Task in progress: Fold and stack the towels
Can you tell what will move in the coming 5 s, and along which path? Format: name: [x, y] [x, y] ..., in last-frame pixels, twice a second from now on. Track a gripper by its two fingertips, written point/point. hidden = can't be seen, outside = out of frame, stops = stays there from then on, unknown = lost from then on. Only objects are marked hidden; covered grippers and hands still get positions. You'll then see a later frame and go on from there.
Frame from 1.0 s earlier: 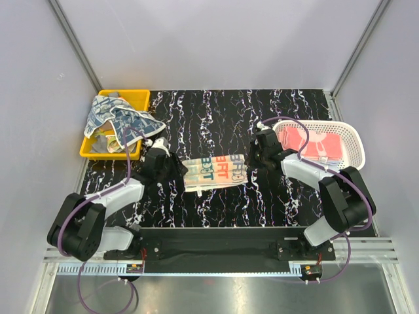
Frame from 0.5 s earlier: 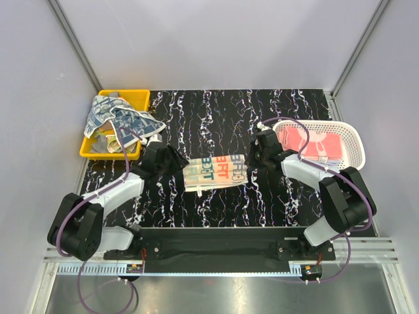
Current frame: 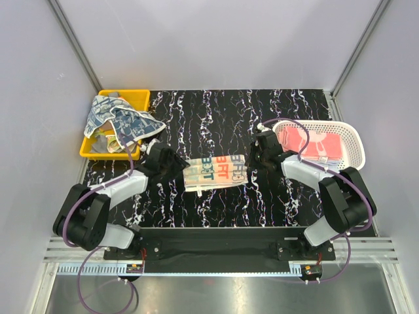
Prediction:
robot's left gripper: [181, 171]/[188, 165] [184, 179]/[188, 176] [184, 181]/[189, 177] [185, 179]/[188, 177] [187, 178]/[187, 178] [188, 172]/[188, 172] [189, 171]/[189, 171] [186, 175]/[190, 173] [187, 176]/[187, 176] [187, 172]/[187, 172] [186, 168]/[186, 168]
robot's right gripper: [246, 164]/[246, 164] [246, 163]/[249, 163] [245, 169]/[250, 169] [244, 175]/[250, 176] [244, 177]/[250, 179] [247, 177]/[247, 177] [246, 172]/[250, 173] [245, 174]/[251, 175] [248, 174]/[248, 174] [248, 171]/[248, 171] [250, 167]/[250, 167]

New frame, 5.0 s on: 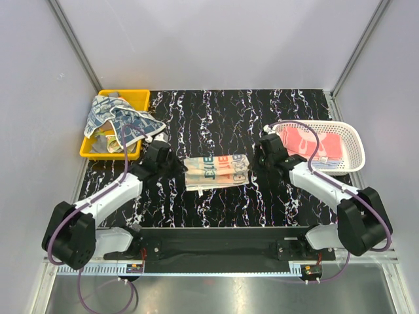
cream towel with colorful letters: [217, 172] [217, 175] [217, 176] [214, 178] [213, 179] [213, 179] [214, 179] [245, 155] [275, 137] [297, 130] [308, 135]
robot's left gripper: [186, 169]/[186, 169] [188, 187]/[188, 187] [190, 189]/[190, 189] [182, 190]/[188, 188] [186, 171]/[192, 169] [204, 185]/[209, 185] [206, 184]/[210, 184] [198, 166]/[203, 166] [191, 180]/[196, 181] [193, 184]/[198, 186] [192, 187]/[197, 188]
robot's right gripper: [250, 167]/[250, 167] [251, 180]/[251, 180] [250, 181]/[253, 182] [244, 166]/[257, 168] [238, 171]/[250, 171] [233, 175]/[244, 175] [236, 181]/[236, 181] [255, 157]/[255, 157] [294, 130]/[294, 130] [322, 126]/[322, 126] [320, 133]/[341, 139]

